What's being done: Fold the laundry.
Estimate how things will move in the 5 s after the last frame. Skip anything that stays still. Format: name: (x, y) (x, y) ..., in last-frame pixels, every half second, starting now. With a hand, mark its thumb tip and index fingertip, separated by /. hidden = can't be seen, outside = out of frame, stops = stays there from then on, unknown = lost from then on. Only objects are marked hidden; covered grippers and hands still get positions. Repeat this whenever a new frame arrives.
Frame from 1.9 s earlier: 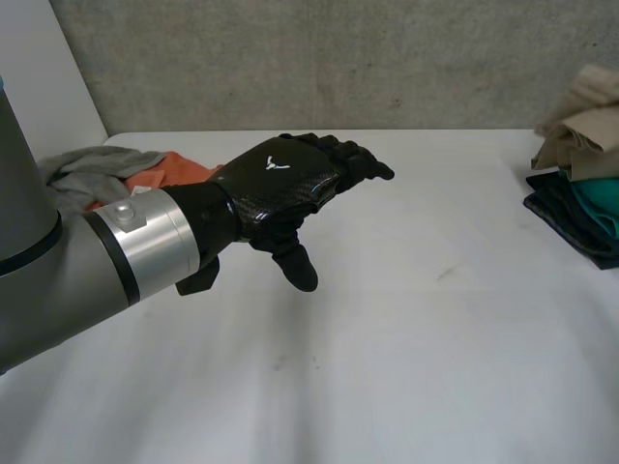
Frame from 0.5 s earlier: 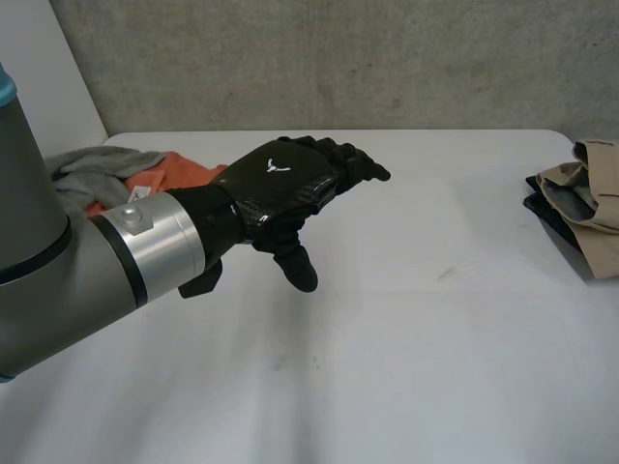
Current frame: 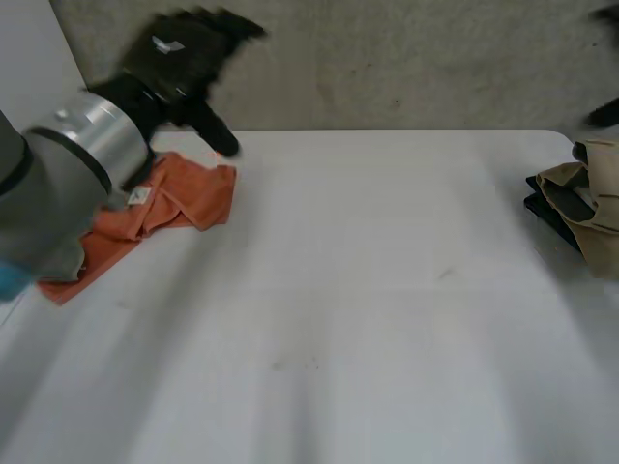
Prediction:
gray towel: (85, 198) (85, 198) (83, 199) (79, 195) (104, 145) (302, 276) (302, 276) (302, 276) (328, 317) (345, 341) (350, 347)
left robot hand: (230, 149)/(261, 33) (102, 220)/(124, 154) (84, 232)/(100, 176) (60, 224)/(70, 203) (97, 82)/(104, 48) (307, 235)/(334, 132) (201, 263)/(230, 187) (228, 271)/(242, 237) (236, 257)/(254, 210) (238, 252)/(260, 196) (221, 262)/(247, 199)
right robot hand: (591, 120)/(595, 14) (466, 297)/(424, 219) (464, 323)/(422, 245) (463, 326)/(421, 247) (469, 318)/(427, 239) (484, 283)/(452, 201) (432, 334)/(388, 254) (411, 345)/(374, 287) (411, 426)/(368, 380) (416, 373)/(357, 313) (383, 296)/(338, 250)

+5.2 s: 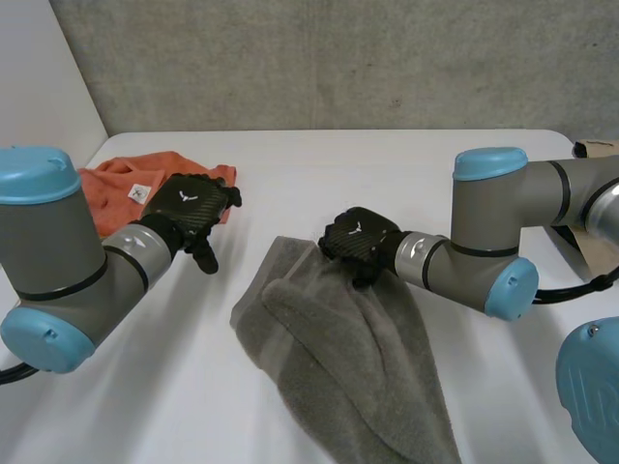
gray towel: (350, 348) (356, 329) (368, 319) (338, 166) (314, 85) (312, 206) (305, 201) (300, 207) (304, 226) (338, 277) (336, 277)
left robot hand: (210, 268)/(237, 202) (241, 264)/(280, 191) (290, 290)/(311, 253) (226, 156)/(236, 129) (190, 108)/(196, 86) (237, 260)/(258, 223) (232, 215)/(256, 170) (218, 210)/(241, 162) (215, 226)/(237, 178) (237, 317)/(255, 266) (211, 347)/(223, 258)
right robot hand: (360, 282)/(329, 254) (392, 215)/(360, 181) (430, 182)/(404, 150) (455, 117)/(438, 89) (461, 122)/(449, 93) (412, 286)/(394, 229) (407, 271)/(395, 197) (432, 242)/(424, 197) (465, 235)/(455, 212) (515, 297)/(485, 263) (515, 276)/(490, 241)

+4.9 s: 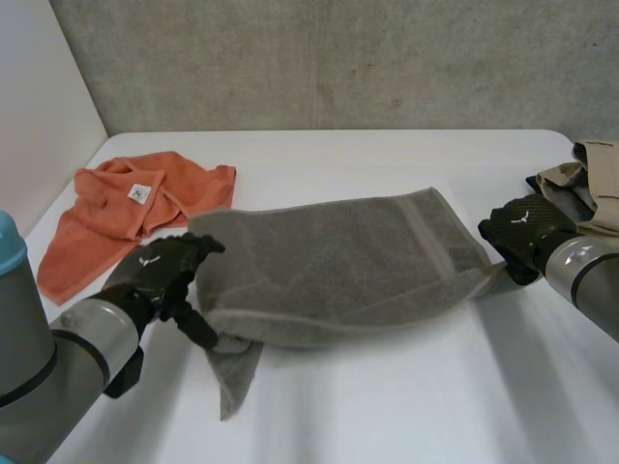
gray towel: (337, 276) (333, 281) (330, 287) (332, 271) (335, 262) (338, 269) (340, 271) (339, 257) (324, 173) (324, 121) (324, 142)
left robot hand: (210, 341)/(221, 248) (213, 372)/(227, 296) (217, 402)/(233, 343) (197, 339)/(211, 300) (176, 287)/(185, 249) (160, 283)/(164, 220) (181, 325)/(176, 267) (160, 271)/(160, 230) (80, 153)/(97, 123) (114, 54)/(121, 33) (140, 138)/(147, 115)
right robot hand: (515, 276)/(490, 242) (515, 275)/(491, 241) (515, 274)/(491, 240) (534, 254)/(508, 220) (533, 245)/(505, 211) (496, 257)/(468, 224) (488, 267)/(460, 233) (516, 234)/(491, 202) (577, 131)/(550, 97) (539, 54)/(527, 26) (513, 118)/(498, 87)

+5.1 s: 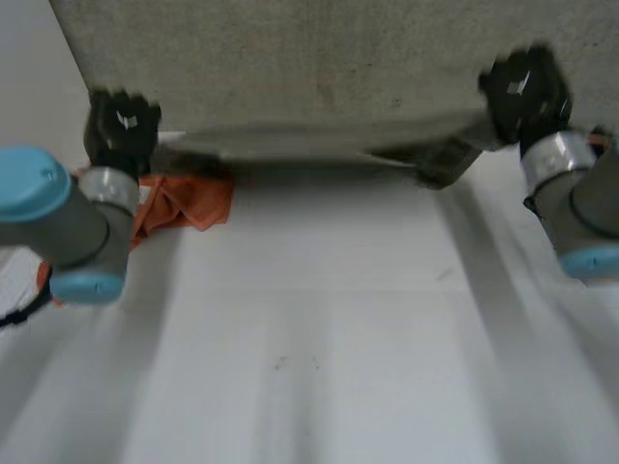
gray towel: (324, 150) (343, 277) (345, 262) (346, 260) (346, 266) (359, 268) (404, 277) (368, 277) (332, 276) (304, 276) (308, 277)
left robot hand: (145, 164)/(153, 140) (108, 348)/(140, 304) (161, 255)/(176, 225) (179, 227)/(192, 177) (178, 242)/(198, 158) (181, 252)/(201, 167) (178, 249)/(198, 161) (208, 263)/(230, 180) (237, 278)/(262, 199) (247, 284)/(268, 210) (207, 269)/(218, 194)
right robot hand: (508, 137)/(491, 106) (586, 315)/(553, 285) (531, 245)/(508, 217) (516, 250)/(493, 203) (527, 293)/(501, 229) (548, 287)/(532, 253) (597, 269)/(573, 225) (523, 292)/(496, 239) (450, 316)/(419, 253) (392, 331)/(360, 266) (404, 321)/(379, 274)

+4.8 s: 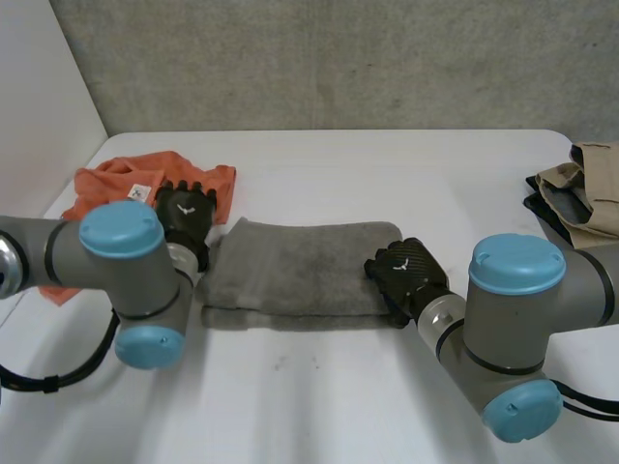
gray towel: (304, 276) (314, 279) (348, 293) (343, 301) (340, 304) (339, 304) (336, 304) (334, 302) (327, 291) (325, 279) (364, 218)
left robot hand: (203, 266)/(212, 194) (214, 275)/(228, 193) (212, 261)/(229, 171) (292, 280)/(306, 183) (311, 323)/(330, 232) (298, 305)/(336, 214) (320, 284)/(390, 176) (318, 285)/(383, 178) (315, 283)/(379, 177) (307, 278)/(371, 172) (296, 263)/(358, 155)
right robot hand: (397, 320)/(370, 271) (416, 322)/(391, 278) (363, 311)/(329, 269) (384, 301)/(359, 229) (392, 312)/(363, 237) (386, 324)/(350, 247) (371, 372)/(330, 290) (362, 359)/(326, 286) (356, 340)/(324, 274) (352, 317)/(322, 266) (389, 240)/(361, 199)

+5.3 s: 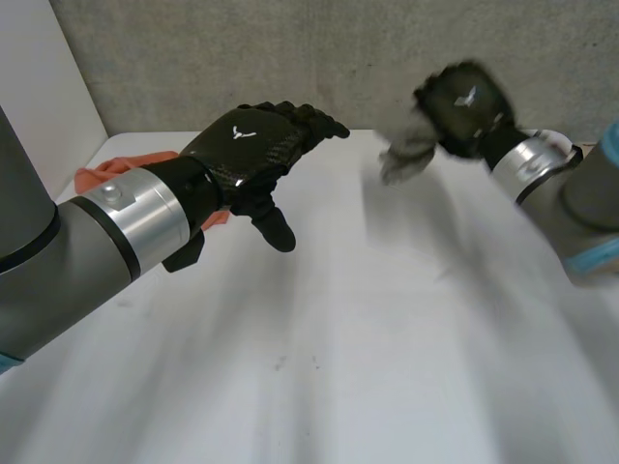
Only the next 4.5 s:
gray towel: (424, 137) (580, 63) (603, 149) (614, 147) (609, 166) stops
orange towel: (133, 212) (133, 212) (133, 212) (133, 212) (133, 212) (133, 212) (133, 212) (133, 212) (137, 209) (213, 222)
folded tan garment: (594, 206) (594, 207) (594, 212) (594, 214) stops
left robot hand: (286, 246)/(344, 133) (282, 241)/(337, 129) (281, 246)/(336, 136) (281, 245)/(336, 136) (281, 242)/(337, 131) (264, 216)/(311, 101) (131, 200)/(157, 120) (112, 237)/(136, 175) (116, 227)/(132, 192) (253, 250)/(274, 218)
right robot hand: (447, 147)/(422, 106) (617, 64)/(609, 10) outside outside outside outside (442, 270)/(407, 184) (450, 288)/(416, 204) (452, 299)/(417, 217) (475, 285)/(446, 203)

